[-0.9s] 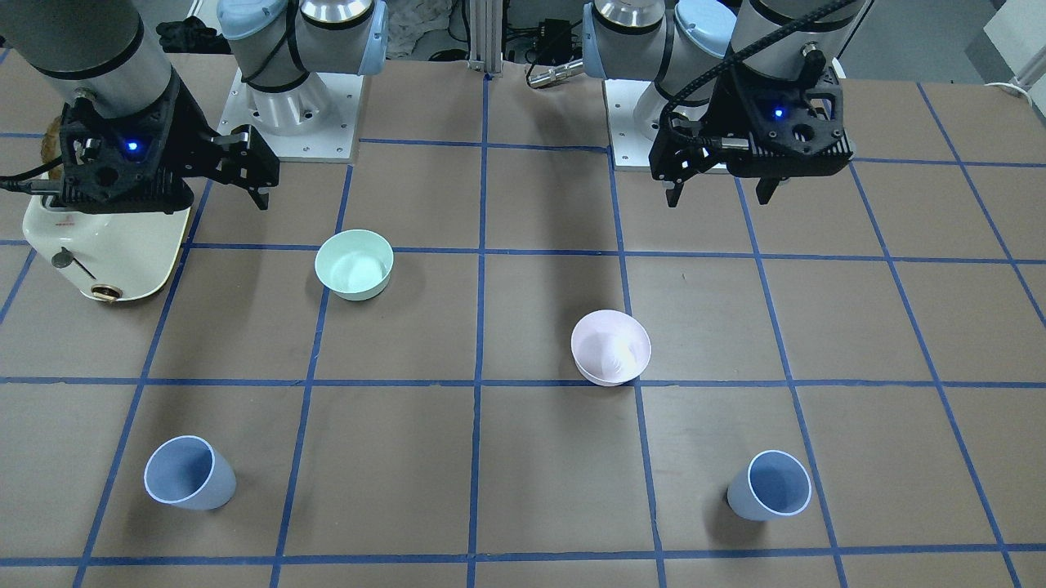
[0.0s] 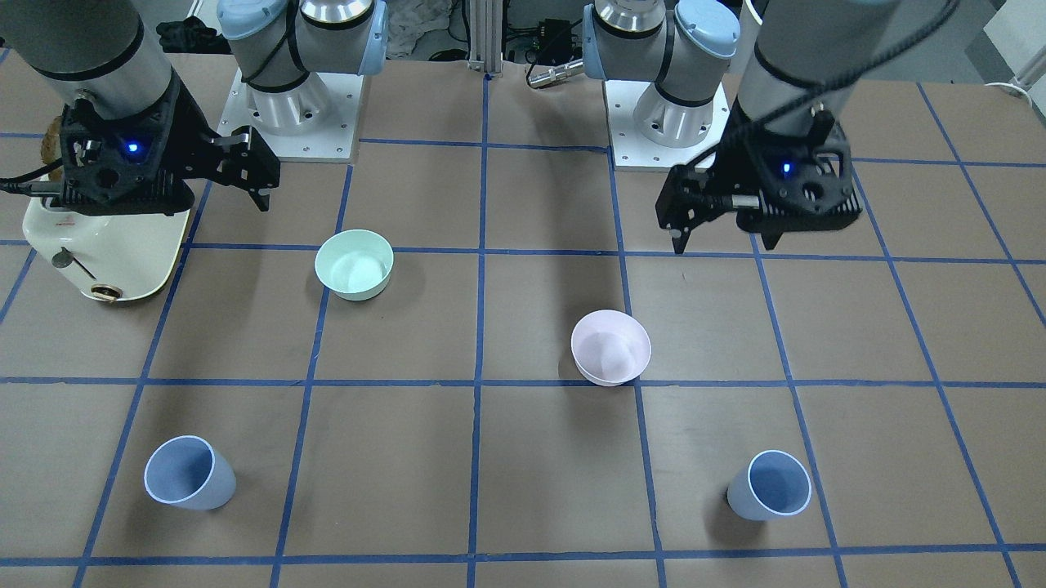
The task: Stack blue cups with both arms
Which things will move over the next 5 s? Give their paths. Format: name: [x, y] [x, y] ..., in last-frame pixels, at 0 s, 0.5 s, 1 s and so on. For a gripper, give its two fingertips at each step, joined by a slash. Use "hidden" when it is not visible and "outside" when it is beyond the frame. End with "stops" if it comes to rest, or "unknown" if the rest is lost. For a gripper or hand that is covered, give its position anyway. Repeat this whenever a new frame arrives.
blue cup: [190, 474] [190, 474] [190, 474] [190, 474] [190, 474] [189, 473] [187, 470] [187, 466] [248, 433] [309, 401] [362, 389]
blue cup: [768, 487] [766, 487] [765, 487] [759, 487] [718, 490] [655, 481] [554, 453] [458, 426] stops
robot's left gripper: [761, 245]/[679, 249] [776, 411]/[700, 410] [804, 484]/[733, 473] [784, 493]/[733, 485] [748, 493]/[744, 493] [597, 476]/[593, 476] [463, 432]/[459, 432] [468, 424]/[433, 421] [553, 346]/[477, 345] [607, 196]/[529, 196] [646, 185]/[571, 190]
robot's right gripper: [264, 206]/[178, 210] [258, 222]/[171, 225] [215, 307]/[127, 308] [154, 415]/[66, 417] [169, 462]/[87, 465] [176, 480]/[98, 483] [182, 481]/[113, 483] [158, 468]/[153, 469] [147, 441]/[143, 441] [253, 395]/[249, 394] [373, 365]/[369, 364]

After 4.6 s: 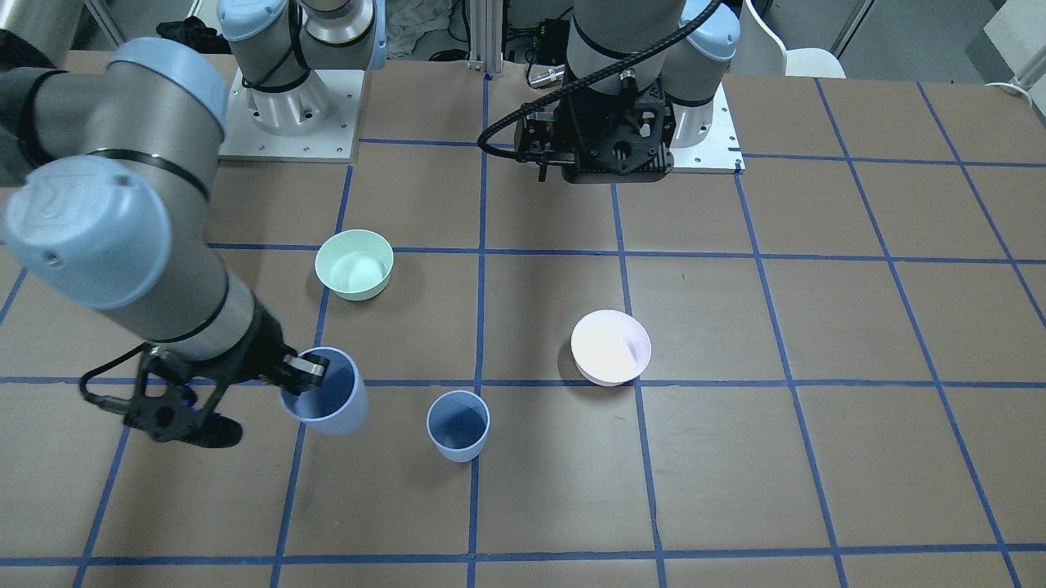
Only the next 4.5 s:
blue cup: [325, 392] [376, 388] [427, 384] [446, 388] [450, 395] [452, 402] [454, 409] stops
robot's left gripper: [620, 177]/[543, 180] [659, 194]/[584, 199] [717, 206]/[639, 211] [728, 206]/[651, 207] stops
robot's right gripper: [293, 385]/[289, 384] [388, 362]/[384, 360] [411, 371]/[407, 370] [422, 378]/[418, 377] [423, 387]/[419, 386] [435, 396]/[400, 385] [408, 394]/[332, 376] [300, 342]/[215, 336] [277, 258]/[194, 252] [282, 249]/[201, 243]

